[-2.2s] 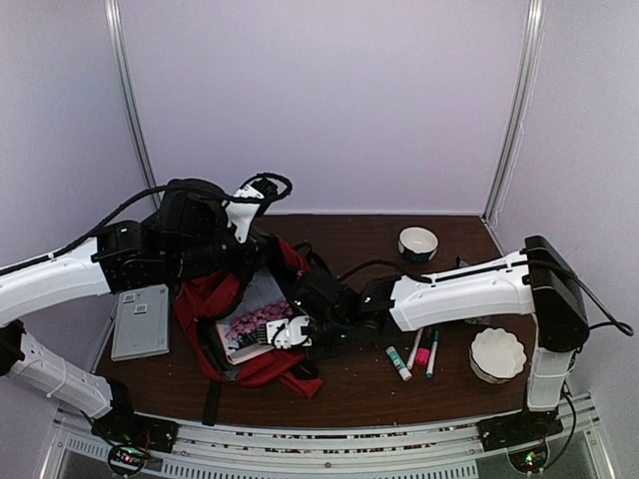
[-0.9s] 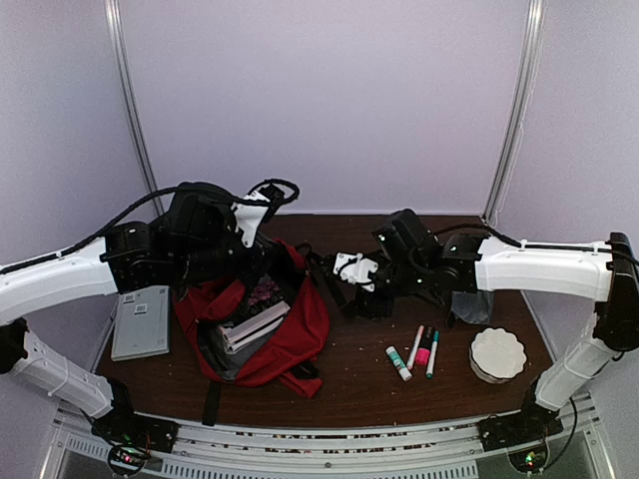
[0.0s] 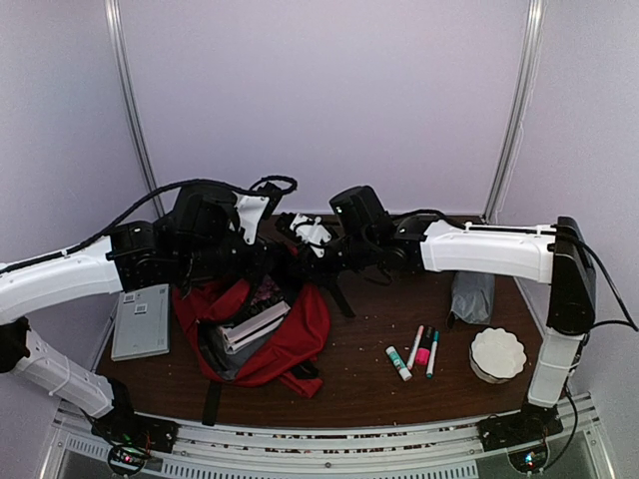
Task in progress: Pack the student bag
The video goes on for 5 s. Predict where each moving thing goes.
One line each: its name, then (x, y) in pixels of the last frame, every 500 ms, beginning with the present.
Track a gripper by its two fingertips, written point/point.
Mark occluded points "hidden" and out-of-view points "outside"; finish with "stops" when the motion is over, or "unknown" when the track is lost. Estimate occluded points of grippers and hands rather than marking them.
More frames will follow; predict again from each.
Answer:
red backpack: (255, 319) (265, 317) (276, 314) (288, 311) (305, 306) (311, 304) stops
book with pink flowers on the cover: (254, 306) (261, 310) (268, 314) (277, 316) (298, 307) hidden hidden hidden hidden hidden hidden
pale grey notebook with barcode labels: (142, 321) (142, 321) (142, 321) (142, 321) (142, 321) (142, 321) (142, 321) (147, 321) (158, 322) (176, 327) (184, 329)
robot's left gripper: (280, 248)/(281, 248) (225, 257)/(255, 262) (175, 327)/(176, 327) (212, 325)/(212, 325) (256, 280)/(256, 280) (181, 273)/(206, 271) (110, 308)/(143, 296) (112, 318)/(141, 306) (140, 311)/(168, 302) (159, 321)/(185, 311) (144, 336)/(174, 325)
robot's right gripper: (289, 270)/(294, 261) (314, 254)/(314, 253) (328, 259)/(328, 259) (346, 263)/(346, 262) (349, 276)/(350, 276) (359, 306)/(363, 284) (367, 290)/(366, 259) (358, 289)/(361, 261) (292, 300)/(301, 276) (234, 300)/(250, 289) (210, 337)/(224, 330)

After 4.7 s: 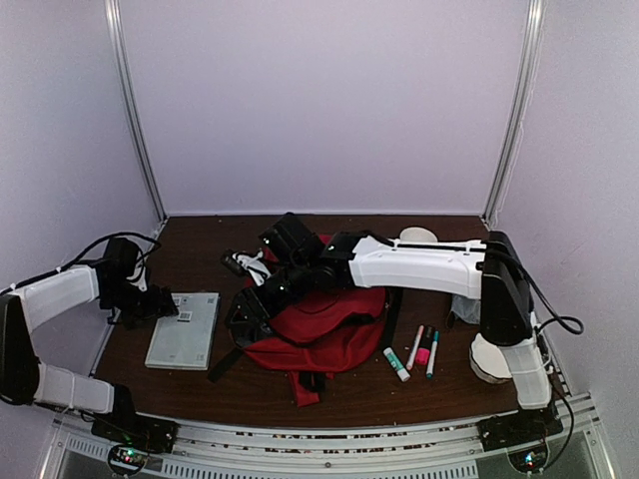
pale grey notebook with barcode labels: (184, 329) (184, 329) (189, 326) (195, 323) (207, 305) (212, 301) (213, 302) (189, 266) (190, 229) (204, 267) (205, 276)
robot's left gripper: (148, 323)/(177, 312) (150, 341)/(178, 328) (163, 346)/(187, 333) (165, 336)/(185, 323) (177, 299)/(192, 286) (186, 294)/(202, 280) (198, 313)/(204, 308) (172, 290)/(178, 287) (169, 242)/(174, 239) (180, 282)/(183, 279) (181, 291)/(184, 288)
robot's right gripper: (228, 323)/(243, 314) (209, 342)/(226, 336) (214, 354)/(232, 352) (216, 346)/(230, 348) (216, 344)/(230, 349) (216, 342)/(230, 349) (216, 342)/(229, 349) (216, 328)/(229, 336) (285, 254)/(296, 238) (353, 331)/(346, 292) (342, 349)/(331, 318)

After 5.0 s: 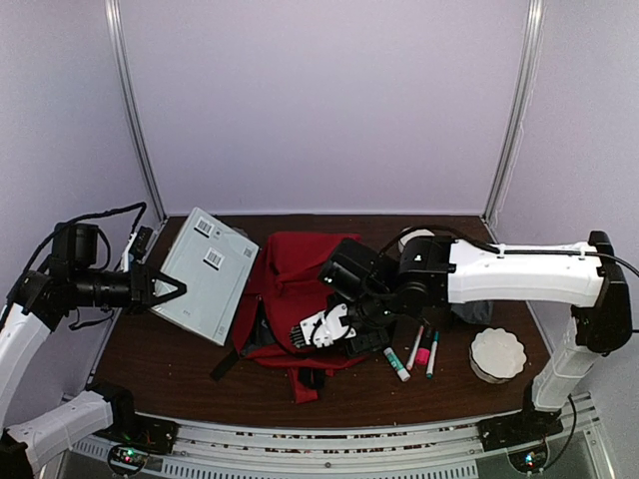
pale grey notebook with barcode labels: (205, 275) (204, 284) (224, 310) (266, 335) (290, 326) (300, 317) (300, 309) (299, 302) (293, 297) (290, 293) (297, 293)
robot's left gripper: (181, 291)/(184, 288) (181, 295)/(184, 293) (192, 322)/(194, 321) (241, 349)/(242, 347) (270, 343)/(272, 339) (282, 326)/(282, 320) (277, 312)/(278, 307) (287, 309)/(287, 304) (281, 309)/(283, 294) (262, 308)/(277, 294) (282, 295)/(296, 285)
robot's right gripper: (343, 349)/(332, 317) (320, 305)/(320, 304) (320, 213)/(320, 212) (315, 219)/(315, 218) (313, 221)/(314, 220) (314, 225)/(314, 224) (310, 226)/(310, 225) (306, 238)/(306, 238) stops

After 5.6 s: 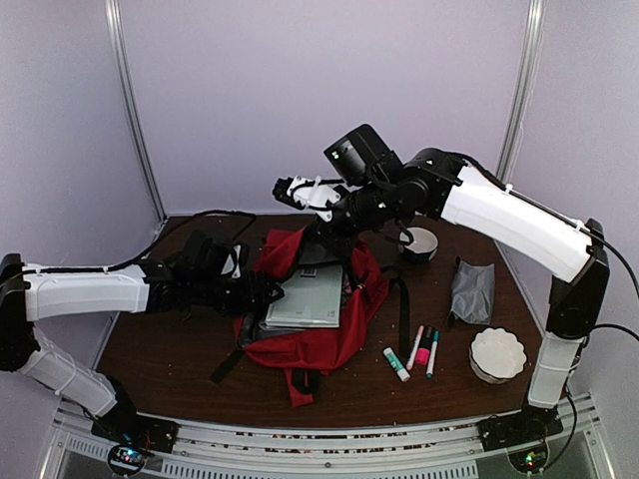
pale grey notebook with barcode labels: (306, 293) (306, 292) (308, 288) (313, 277) stops
robot's left gripper: (259, 302)/(282, 293) (268, 327)/(268, 327) (296, 322)/(296, 322) (312, 301)/(312, 301) (296, 298)/(307, 305) (274, 280)/(304, 308) (273, 247)/(306, 269) (296, 253)/(296, 254) (308, 247)/(308, 248) (313, 258)/(314, 258) (311, 262)/(312, 262)
robot's right gripper: (307, 238)/(308, 237) (307, 238)/(307, 238) (307, 239)/(307, 239) (307, 241)/(308, 241) (316, 256)/(316, 255) (308, 252)/(308, 251) (306, 255)/(306, 254) (316, 268)/(320, 258) (411, 264)/(420, 254) (444, 306)/(447, 291) (449, 321)/(446, 304)

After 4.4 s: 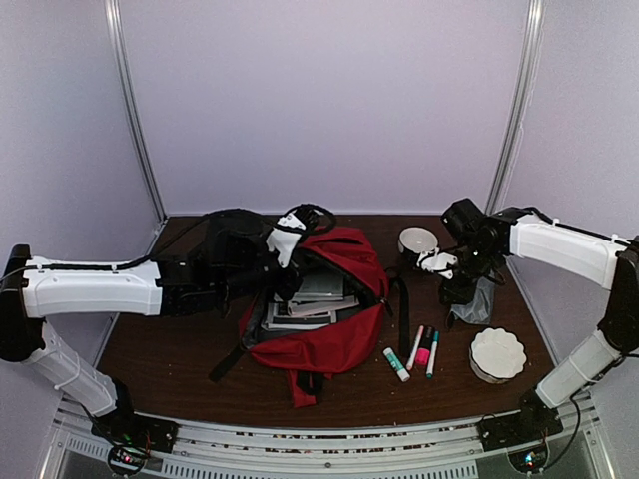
grey fabric pouch: (472, 293) (472, 293) (473, 293) (475, 289) (480, 277) (475, 296) (475, 296) (475, 297) (475, 297) (475, 289) (448, 274)
robot's left gripper: (313, 256)/(314, 257) (311, 262)/(311, 263) (311, 263)/(311, 263) (311, 264)/(311, 264) (311, 265)/(311, 265) (315, 268)/(315, 268) (317, 269)/(317, 270) (317, 272)/(318, 272) (312, 272)/(312, 272) (314, 271)/(314, 272) (330, 260)/(330, 260)
robot's right gripper: (442, 302)/(447, 288) (447, 319)/(445, 302) (452, 324)/(447, 307) (446, 303)/(446, 302) (468, 256)/(468, 255) (447, 299)/(447, 284) (481, 288)/(470, 263) (488, 292)/(471, 266) (485, 295)/(474, 280) (479, 285)/(478, 285) (462, 262)/(462, 262)

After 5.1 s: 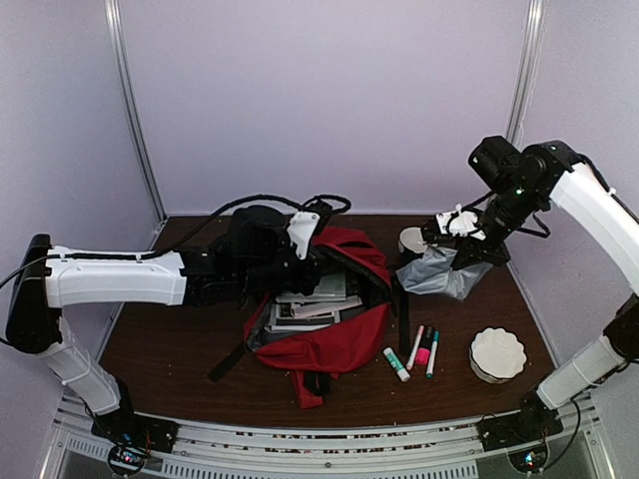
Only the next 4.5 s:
grey fabric pouch: (444, 271) (374, 334) (324, 321) (325, 322) (331, 322) (336, 321) (344, 319) (351, 315) stops
robot's left gripper: (333, 257)/(333, 257) (341, 251)/(341, 252) (346, 258)/(346, 258) (341, 261)/(341, 262) (334, 270)/(335, 270) (334, 271)/(334, 271) (337, 271)/(337, 271) (340, 271)/(340, 271) (353, 284)/(354, 285) (327, 299)/(327, 300)
robot's right gripper: (454, 267)/(454, 266) (381, 331)/(380, 330) (327, 307)/(327, 306) (326, 306)/(325, 305) (352, 303)/(352, 302) (355, 317)/(349, 285) (369, 325)/(367, 276) (405, 310)/(418, 283) (389, 320)/(406, 303) (389, 307)/(389, 307)

